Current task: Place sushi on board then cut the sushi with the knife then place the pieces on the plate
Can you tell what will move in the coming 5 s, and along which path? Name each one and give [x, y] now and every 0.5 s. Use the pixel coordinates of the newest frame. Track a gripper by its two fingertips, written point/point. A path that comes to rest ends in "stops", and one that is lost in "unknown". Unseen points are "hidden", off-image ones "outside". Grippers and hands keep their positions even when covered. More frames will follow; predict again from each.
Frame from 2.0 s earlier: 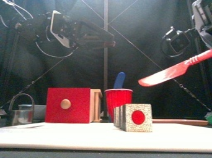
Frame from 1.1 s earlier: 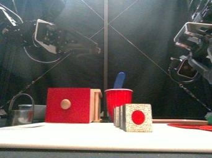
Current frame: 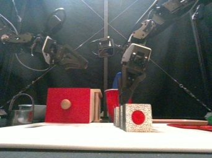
sushi piece with green centre: [123, 117] [122, 117] [145, 89] [158, 106] [149, 116] stops
sushi piece with red centre: [126, 117] [126, 117] [126, 117] [126, 117] [126, 117] [126, 117] [126, 117] [126, 117] [133, 115] [152, 111] [166, 108]
left gripper: [86, 67]/[88, 63] [79, 70]/[81, 66] [79, 72]/[80, 68] [79, 72]/[80, 68] [74, 65]/[75, 61] [72, 65]/[73, 61] [73, 68]/[75, 64] [77, 73]/[79, 69] stops
right gripper: [123, 110]/[122, 108] [125, 117]/[123, 116] [147, 86]/[145, 86] [155, 107]/[161, 107] [146, 116]/[153, 115] [152, 99]/[149, 96] [145, 89]/[141, 87] [128, 100]/[126, 99] [131, 112]/[130, 111] [150, 110]/[152, 109] [164, 109]/[169, 109]

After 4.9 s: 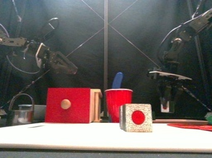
sushi piece with red centre: [167, 107] [161, 115] [163, 116] [163, 118] stops
sushi piece with green centre: [131, 117] [131, 117] [131, 117] [131, 117] [131, 117] [131, 117] [131, 117] [155, 110] [179, 108] [175, 116] [175, 116]
left gripper: [76, 73]/[78, 69] [74, 71]/[76, 67] [73, 68]/[74, 64] [72, 69]/[74, 65] [74, 67]/[76, 62] [72, 70]/[75, 65] [71, 71]/[74, 67] [71, 72]/[74, 67] [70, 72]/[73, 68] [70, 72]/[73, 68] [73, 68]/[76, 63]
right gripper: [165, 108]/[170, 107] [158, 116]/[165, 115] [154, 115]/[168, 115] [149, 106]/[161, 108] [150, 89]/[145, 82] [126, 101]/[124, 98] [129, 112]/[127, 111] [154, 111]/[154, 110] [176, 110]/[181, 109] [169, 113]/[181, 114] [154, 88]/[152, 75]

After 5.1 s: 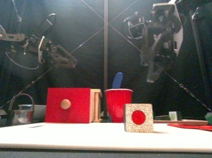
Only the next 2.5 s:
sushi piece with red centre: [139, 118] [139, 118] [159, 108] [188, 102] [189, 114] [188, 116]
right gripper: [150, 82]/[144, 65] [134, 101]/[133, 96] [158, 103]/[156, 100] [187, 104]/[189, 102] [186, 116]/[193, 115] [187, 103]/[181, 102]

